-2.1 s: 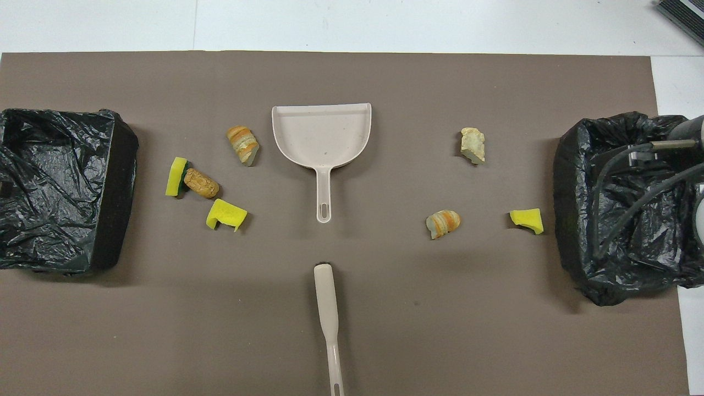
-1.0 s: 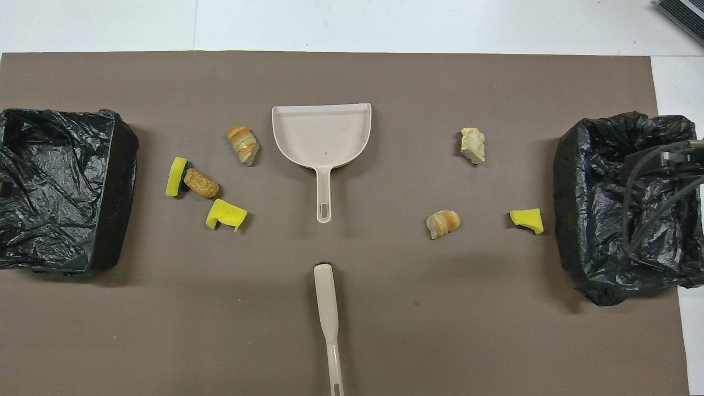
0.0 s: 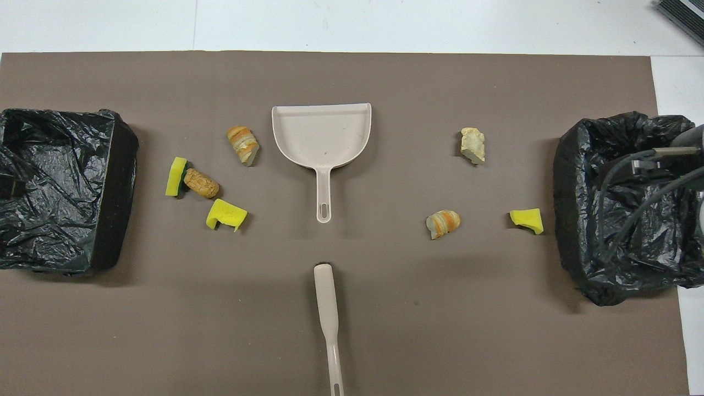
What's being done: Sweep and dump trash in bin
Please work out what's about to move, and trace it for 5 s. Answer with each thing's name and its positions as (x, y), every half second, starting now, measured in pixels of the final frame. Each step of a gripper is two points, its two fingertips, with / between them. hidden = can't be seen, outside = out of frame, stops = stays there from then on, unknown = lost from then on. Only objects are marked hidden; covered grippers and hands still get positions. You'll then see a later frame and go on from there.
beige hand brush: (329, 326) (329, 326) (329, 326) (329, 326) (329, 326) (325, 325) (300, 316) (225, 277) (143, 232) (121, 214) (146, 199)
robot's left gripper: (25, 189)/outside (140, 227)/(74, 218) (275, 299)/(217, 295) (338, 343)/(287, 345) (353, 362)/(310, 366) (344, 365)/(327, 368) (322, 357)/(310, 358) (244, 318)/(231, 320) (156, 272)/(142, 275) (144, 241)/(131, 243) (158, 235)/(146, 236)
robot's right gripper: (657, 183)/(598, 183) (625, 169)/(570, 177) (591, 140)/(539, 152) (541, 133)/(494, 145) (492, 141)/(445, 149) (391, 172)/(347, 171) (362, 188)/(321, 187) (345, 196)/(310, 195) (334, 198)/(321, 198) (341, 186)/(326, 188) (372, 187)/(359, 195)

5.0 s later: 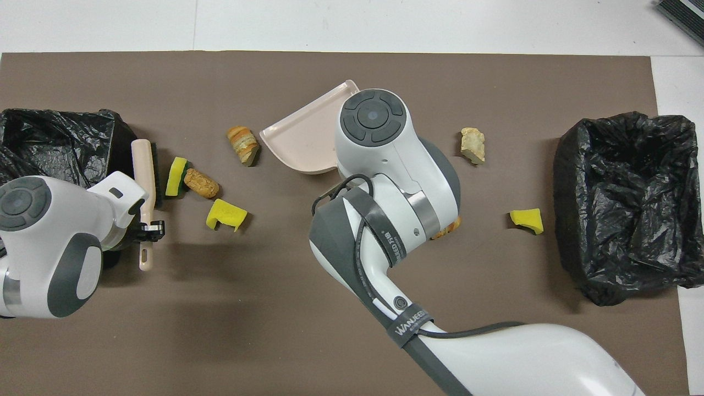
beige dustpan: (319, 137) (325, 173) (339, 196) (346, 208) (345, 209) stops
beige hand brush: (145, 199) (175, 201) (203, 205) (207, 207) (208, 208) (228, 220) (285, 244) (268, 226) (222, 199) (197, 213) (204, 219)
yellow and green sponge piece: (177, 177) (192, 177) (218, 180) (222, 181) (223, 183) (242, 193) (299, 213) (310, 214) stops
brown bread nugget: (201, 183) (216, 186) (240, 191) (244, 192) (244, 192) (261, 197) (311, 210) (325, 215) stops
notched yellow sponge piece: (227, 215) (229, 217) (233, 222) (233, 222) (234, 223) (251, 233) (296, 257) hidden (289, 254) stops
robot's left gripper: (158, 235)/(146, 236) (187, 236)/(175, 237) (221, 243)/(209, 244) (220, 243)/(209, 244) (220, 245)/(209, 246) (261, 262)/(249, 263) (298, 281)/(286, 281) (287, 261)/(275, 262) (213, 235)/(201, 237) (197, 251)/(185, 252) (213, 255)/(202, 255)
robot's right gripper: (371, 186)/(359, 194) (393, 199)/(386, 212) (414, 196)/(413, 210) (417, 197)/(417, 211) (416, 198)/(416, 212) stops

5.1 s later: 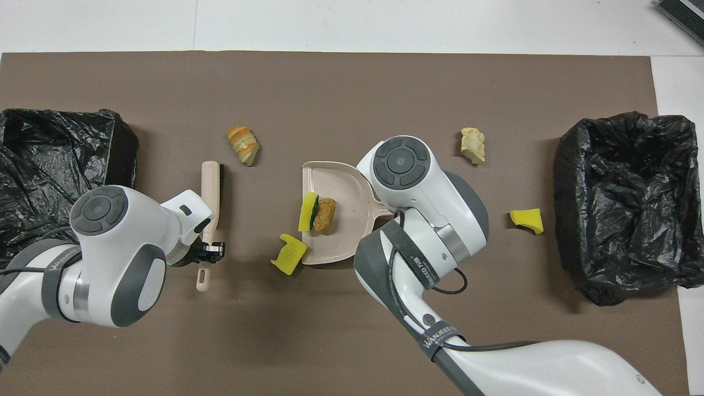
beige hand brush: (208, 220) (245, 234) (275, 243) (260, 222) (219, 190) (199, 175) (193, 172) (222, 192) (268, 218) (282, 230) (256, 229)
yellow and green sponge piece: (308, 212) (308, 212) (308, 210) (309, 204) (310, 204) (310, 204) (310, 204) (310, 204) (326, 205) (347, 208) (348, 208)
striped croissant piece: (243, 145) (243, 145) (243, 145) (243, 145) (243, 145) (243, 145) (243, 145) (269, 162) (312, 178) (338, 181) (338, 181)
robot's left gripper: (217, 256)/(206, 256) (238, 264)/(227, 263) (282, 287)/(271, 285) (266, 259)/(255, 258) (212, 222)/(200, 221) (170, 198)/(160, 196) (161, 200)/(151, 196) (214, 227)/(204, 222) (267, 261)/(257, 256) (282, 269)/(271, 266) (261, 265)/(249, 265)

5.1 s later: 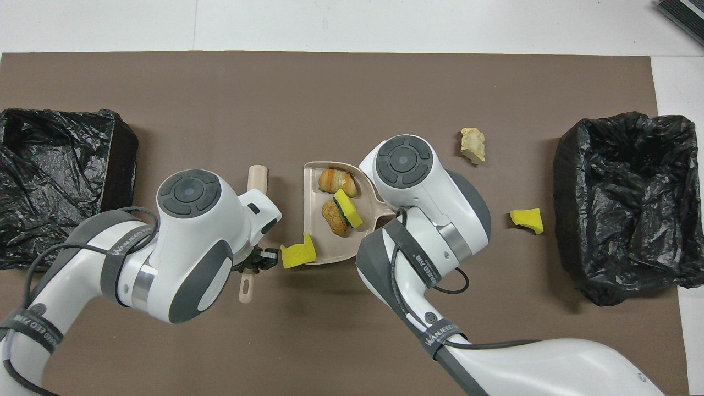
beige dustpan: (342, 211) (349, 214) (362, 223) (360, 223) (358, 207) (366, 177) (378, 160) (398, 162) (439, 156) (477, 154) (587, 165)
beige hand brush: (253, 229) (225, 242) (200, 279) (243, 294) (299, 279) (327, 266) (326, 280) (329, 307) (333, 321) (330, 324) (331, 328)
yellow and green sponge piece: (348, 208) (354, 209) (367, 217) (366, 216) (366, 202) (379, 174) (394, 159) (415, 159) (456, 152) (495, 150) (607, 163)
brown bread nugget: (336, 218) (342, 220) (356, 228) (355, 227) (352, 213) (365, 188) (382, 176) (404, 176) (446, 170) (483, 168) (593, 181)
notched yellow sponge piece: (298, 252) (308, 253) (328, 258) (325, 255) (315, 236) (324, 203) (353, 192) (389, 204) (429, 198) (465, 195) (570, 206)
striped croissant piece: (338, 181) (342, 184) (351, 194) (349, 193) (348, 176) (358, 146) (372, 130) (392, 131) (434, 125) (472, 123) (582, 134)
robot's left gripper: (257, 266)/(245, 266) (220, 274)/(207, 276) (207, 317)/(194, 321) (279, 324)/(267, 328) (326, 303)/(316, 307) (354, 290)/(343, 293) (341, 312)/(329, 315) (352, 352)/(340, 355) (350, 357)/(338, 360) (345, 361)/(334, 363) (348, 365)/(336, 367)
robot's right gripper: (414, 200)/(414, 214) (427, 192)/(428, 206) (430, 190)/(435, 203) (431, 192)/(435, 205) (429, 190)/(432, 203) (440, 171)/(442, 185) (445, 162)/(446, 177) (486, 156)/(488, 171) (536, 146)/(538, 162) (617, 156)/(618, 171) outside

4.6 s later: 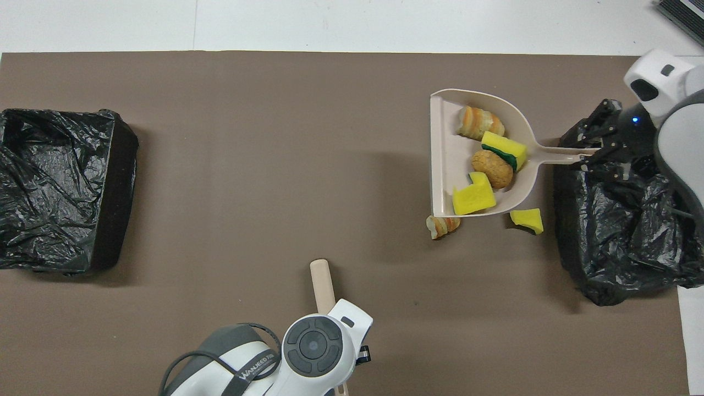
beige dustpan: (485, 154) (619, 169) (656, 173) (684, 185) (701, 187) hidden hidden hidden hidden (701, 149) (672, 177)
yellow and green sponge piece: (504, 151) (639, 167) (675, 170) (668, 184) (630, 194) (606, 195) stops
brown bread nugget: (492, 168) (625, 184) (660, 188) (656, 198) (659, 211) (661, 211) (660, 210) (660, 210) (660, 210) (660, 210) hidden
notched yellow sponge piece: (474, 195) (600, 210) (633, 213) (642, 227) (651, 243) stops
striped croissant piece: (481, 123) (614, 137) (651, 140) (664, 151) (653, 162) (636, 164) (635, 164) (635, 164) (635, 164) (635, 164) hidden
robot's left gripper: (345, 361)/(334, 364) (349, 369)/(337, 371) (352, 375)/(340, 376) (360, 366)/(327, 369) (326, 278)/(281, 279) (226, 188)/(172, 183) (122, 159)/(52, 151) (102, 159)/(29, 152) (77, 158)/(3, 157) (72, 157)/outside (69, 157)/outside
robot's right gripper: (636, 156)/(637, 172) outside outside outside outside outside outside outside outside outside outside

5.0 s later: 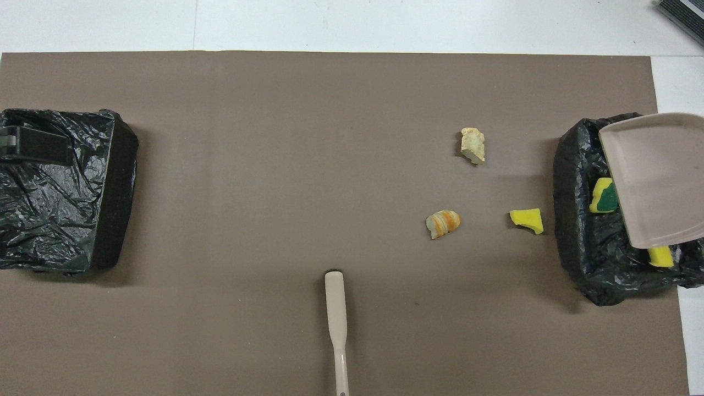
beige dustpan: (673, 177) (619, 171) (553, 162) (492, 151) (454, 151) (380, 153) (350, 156) (337, 156) stops
robot's left gripper: (69, 157)/outside (69, 157)/outside (69, 158)/outside (69, 158)/outside (69, 158)/outside (69, 158)/outside (69, 158)/outside (71, 159)/outside (83, 150)/(9, 151) (171, 126)/(110, 123) (279, 141)/(231, 138)
robot's right gripper: outside outside (624, 148)/(623, 166) (561, 164)/(556, 180) (488, 185)/(480, 199) (431, 200)/(420, 211) (382, 223)/(368, 227) (340, 223)/(326, 222) (353, 222)/(314, 221) (358, 281)/(311, 284) (360, 343)/(317, 347)

